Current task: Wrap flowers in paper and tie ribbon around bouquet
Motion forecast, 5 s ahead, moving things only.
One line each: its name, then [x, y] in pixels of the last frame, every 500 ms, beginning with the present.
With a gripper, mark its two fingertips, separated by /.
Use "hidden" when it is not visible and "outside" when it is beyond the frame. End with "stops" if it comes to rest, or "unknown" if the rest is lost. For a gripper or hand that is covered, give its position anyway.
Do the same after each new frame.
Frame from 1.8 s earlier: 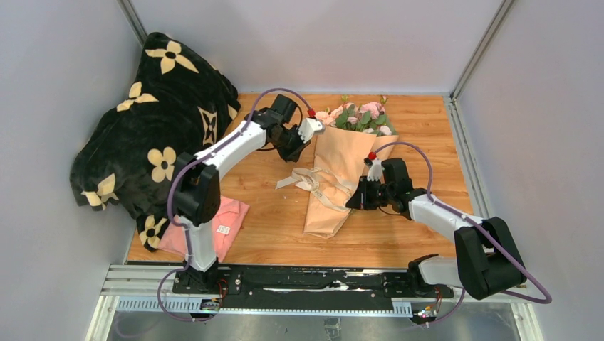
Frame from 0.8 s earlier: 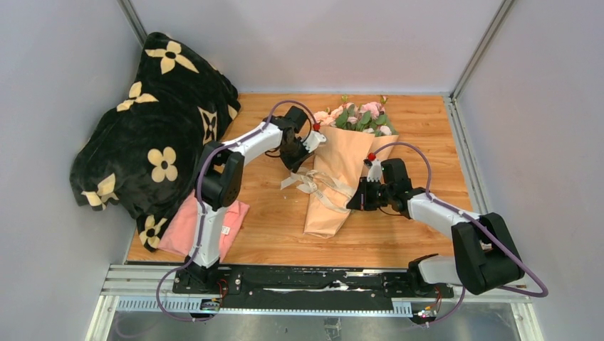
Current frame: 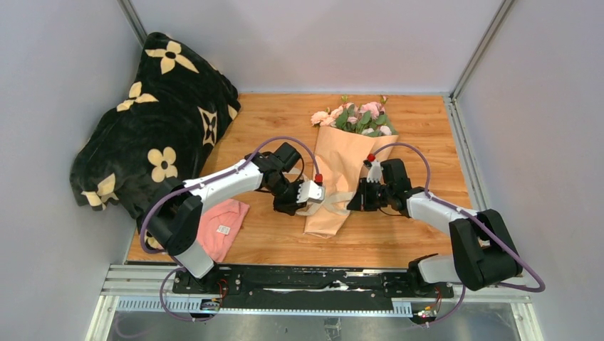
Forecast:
beige ribbon: [322, 198] [322, 200] [321, 201] [322, 195] [324, 185] [324, 185] [323, 185] [320, 182] [327, 178] [337, 181] [348, 184]
robot's left gripper: [295, 210]/[294, 215] [302, 198]/[297, 213] [305, 197]/[304, 207] [304, 182]/[304, 182] [292, 138]/[292, 138] [277, 148]/[277, 148] [284, 157]/[284, 157] [285, 160]/[285, 160] [281, 155]/[281, 155] [261, 156]/[261, 156] [232, 160]/[232, 160]
robot's right gripper: [348, 207]/[348, 207] [347, 207]/[347, 207] [347, 207]/[347, 207] [350, 209]/[350, 209] [356, 215]/[356, 215] [366, 216]/[367, 217] [343, 203]/[351, 199] [335, 217]/[342, 209] [355, 204]/[355, 204] [419, 191]/[419, 191] [454, 205]/[454, 205]

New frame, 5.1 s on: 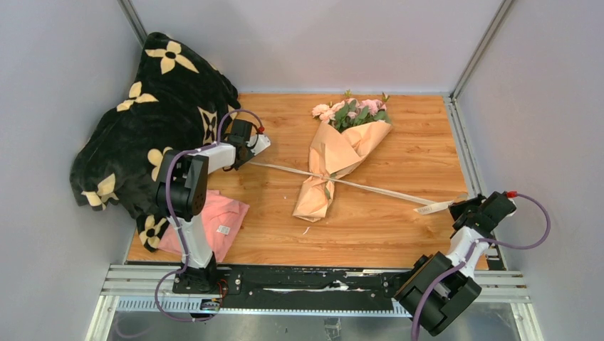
flower bouquet in peach paper: [343, 151] [343, 149] [343, 152] [343, 158] [340, 162] stops
beige ribbon: [349, 185] [347, 187] [358, 195] [370, 200] [355, 197] [341, 194] [336, 196] [333, 197] [332, 199] stops
robot's left gripper: [231, 160]/[231, 160] [223, 158]/[223, 158] [279, 166]/[279, 166] [320, 215]/[320, 215] [267, 184]/[267, 184] [227, 186]/[227, 186] [222, 188]/[222, 188] [272, 161]/[272, 161] [283, 175]/[283, 175] [277, 174]/[277, 174] [271, 177]/[271, 177]
robot's right gripper: [455, 205]/[455, 205] [457, 206]/[457, 206] [406, 167]/[406, 167] [396, 155]/[396, 155] [443, 142]/[443, 142] [474, 175]/[474, 175] [468, 189]/[468, 189] [374, 195]/[375, 195] [357, 205]/[375, 196] [297, 199]/[306, 183] [306, 179]/[306, 179]

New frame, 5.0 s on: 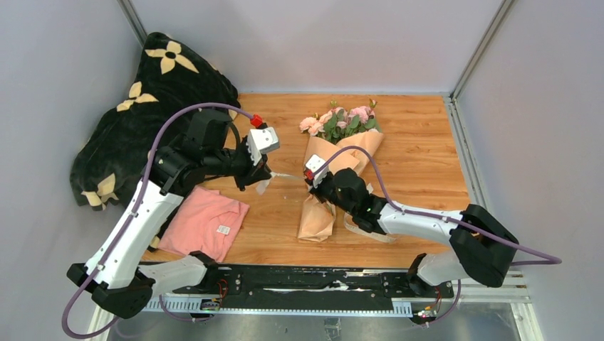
beige ribbon: [330, 201] [332, 207] [336, 210] [336, 210] [336, 210] [338, 210] [338, 210] [338, 210] [336, 209] [321, 202] [306, 195]
robot's left gripper: [272, 176]/[272, 176] [256, 196]/[262, 218] [306, 186]/[307, 200] [313, 188]/[312, 205] [317, 187]/[317, 203] [322, 194]/[322, 194] [319, 193]/[319, 193] [320, 193]/[320, 193] [321, 194]/[321, 194] [320, 196]/[320, 196] [318, 199]/[318, 199]
robot's right gripper: [305, 179]/[305, 179] [310, 180]/[310, 180] [307, 194]/[307, 194] [312, 198]/[312, 198] [312, 197]/[312, 197] [314, 195]/[314, 195] [333, 191]/[340, 182] [347, 208]/[356, 207] [344, 223]/[344, 223] [342, 141]/[342, 141] [268, 109]/[268, 109]

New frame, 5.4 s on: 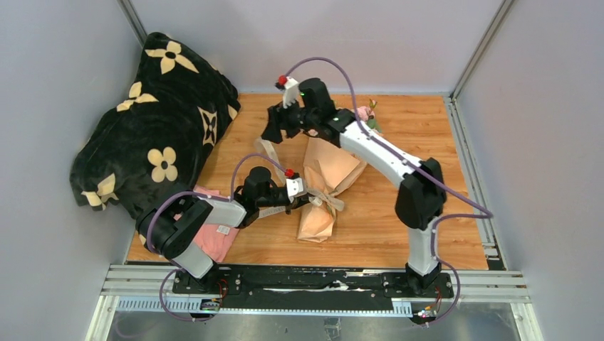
beige ribbon: [295, 189] [287, 186] [287, 186] [291, 191] [295, 193] [299, 196] [305, 199] [319, 207] [332, 214] stops
robot's left gripper: [317, 200]/[317, 200] [315, 199]/[315, 199] [315, 200]/[315, 200] [303, 172]/[312, 190] [266, 164]/[285, 165] [277, 171]/[277, 171] [312, 203]/[312, 203] [348, 243]/[348, 243] [373, 244]/[352, 265] [340, 203]/[328, 232] [294, 180]/[305, 195]
robot's right gripper: [263, 136]/[276, 127] [309, 208]/[314, 190] [309, 200]/[310, 198] [313, 193]/[313, 193] [313, 193]/[313, 193] [312, 193]/[312, 193] [310, 178]/[310, 178] [311, 177]/[311, 177] [312, 181]/[312, 181] [313, 181]/[313, 181] [309, 184]/[309, 184]

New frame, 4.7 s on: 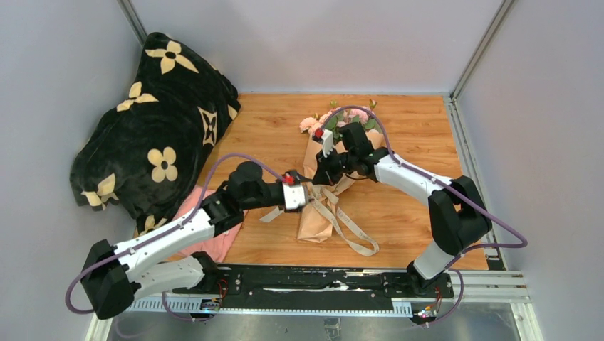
robot's left gripper: [313, 181]/[316, 200] [298, 182]/[309, 195] [311, 185]/[313, 189] [313, 186]/[313, 186] stops
robot's right gripper: [312, 182]/[312, 182] [308, 182]/[308, 182] [306, 184]/[306, 184] [310, 185]/[312, 182] [319, 191]/[323, 188] [319, 185]/[324, 181] [316, 185]/[320, 181] [317, 187]/[321, 182] [319, 200]/[319, 200] [326, 192]/[331, 185] [325, 189]/[325, 189]

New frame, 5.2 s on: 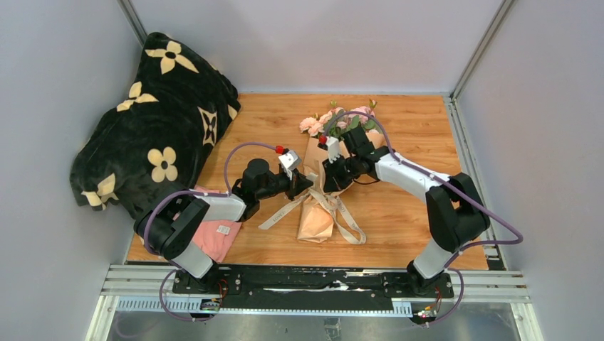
beige ribbon: [325, 207] [325, 207] [325, 207] [324, 205] [323, 204] [323, 204] [323, 205] [322, 204] [321, 201] [316, 199] [311, 198]
robot's left gripper: [313, 183]/[313, 183] [313, 183]/[313, 183] [313, 183]/[313, 183] [313, 183]/[313, 183] [310, 187]/[310, 187] [306, 184]/[312, 194] [303, 178]/[305, 198] [313, 188]/[307, 209] [298, 184]/[298, 184] [283, 186]/[283, 186] [269, 192]/[269, 192]
robot's right gripper: [324, 190]/[324, 190] [322, 207]/[323, 206] [318, 202]/[323, 198] [320, 201]/[320, 201] [330, 190]/[330, 190] [333, 190]/[333, 190] [334, 193]/[334, 193] [333, 193]/[333, 193] [346, 197]/[346, 197] [365, 206]/[365, 206] [377, 204]/[377, 204]

